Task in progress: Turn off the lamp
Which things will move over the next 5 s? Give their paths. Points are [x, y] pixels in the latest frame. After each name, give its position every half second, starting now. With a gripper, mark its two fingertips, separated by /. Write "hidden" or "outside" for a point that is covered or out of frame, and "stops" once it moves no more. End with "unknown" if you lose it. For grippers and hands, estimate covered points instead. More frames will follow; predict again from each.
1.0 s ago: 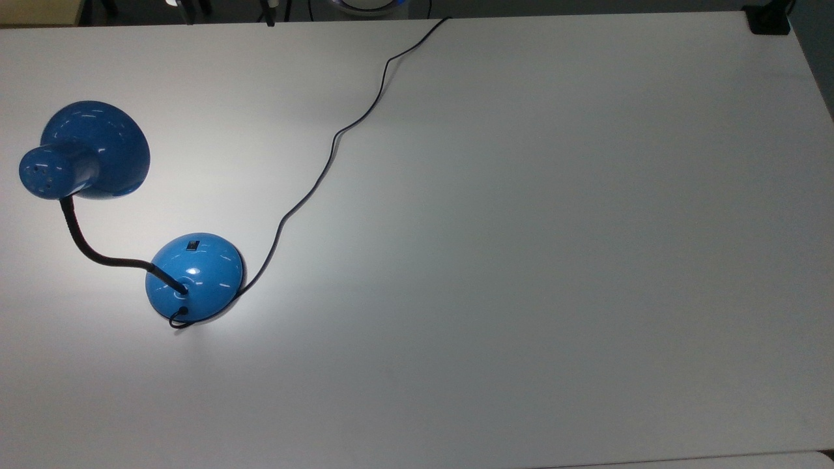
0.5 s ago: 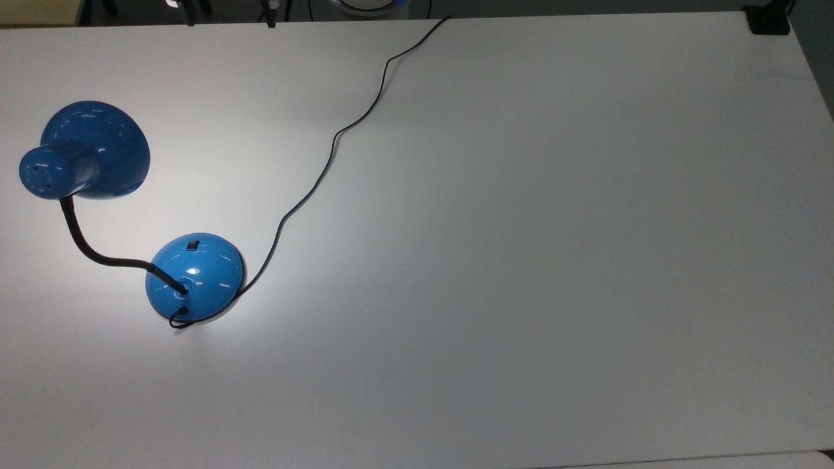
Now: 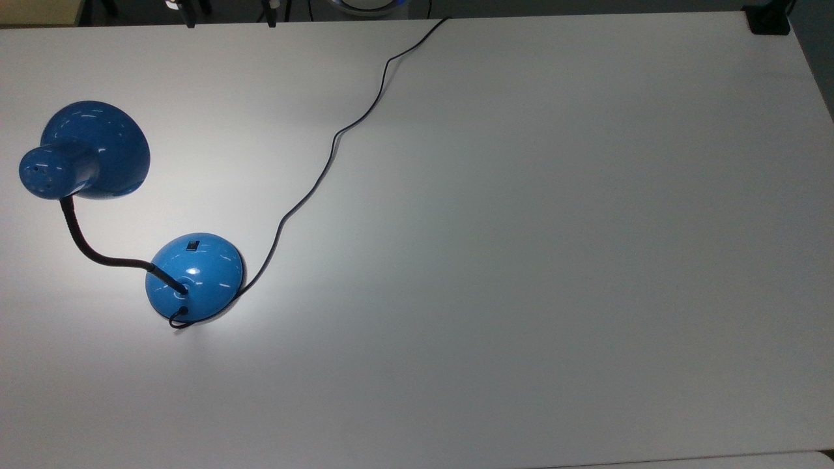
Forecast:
gripper: [194, 23]/[267, 23] [176, 38]/[247, 27] [192, 98]/[215, 96] [207, 169]/[208, 169] [196, 210]/[197, 210] [189, 229]/[189, 229] [193, 241]/[194, 241] [196, 244]/[196, 244] [209, 234]/[210, 234] [200, 151]/[220, 149] [175, 56]/[238, 46]

